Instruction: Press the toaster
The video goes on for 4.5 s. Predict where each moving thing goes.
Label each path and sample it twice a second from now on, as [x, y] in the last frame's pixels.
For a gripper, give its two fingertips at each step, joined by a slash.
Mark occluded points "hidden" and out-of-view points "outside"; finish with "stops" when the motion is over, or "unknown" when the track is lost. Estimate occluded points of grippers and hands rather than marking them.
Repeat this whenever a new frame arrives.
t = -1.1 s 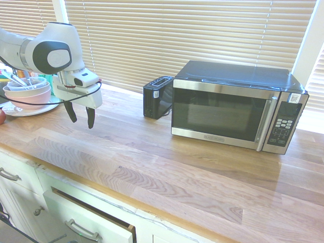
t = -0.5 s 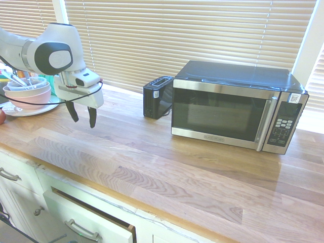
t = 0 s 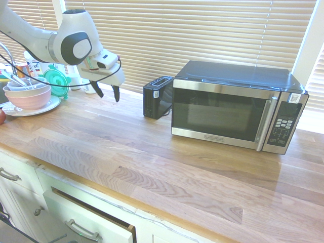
gripper: [117, 99]/[102, 95] [133, 83]/[118, 81] [144, 79]/[130, 76] [152, 81]/[138, 79] [154, 82]/[139, 80] [152, 84]/[139, 82] [149, 82]/[143, 81] [149, 83]/[149, 83] [149, 86]/[149, 86] [150, 86]/[150, 86]

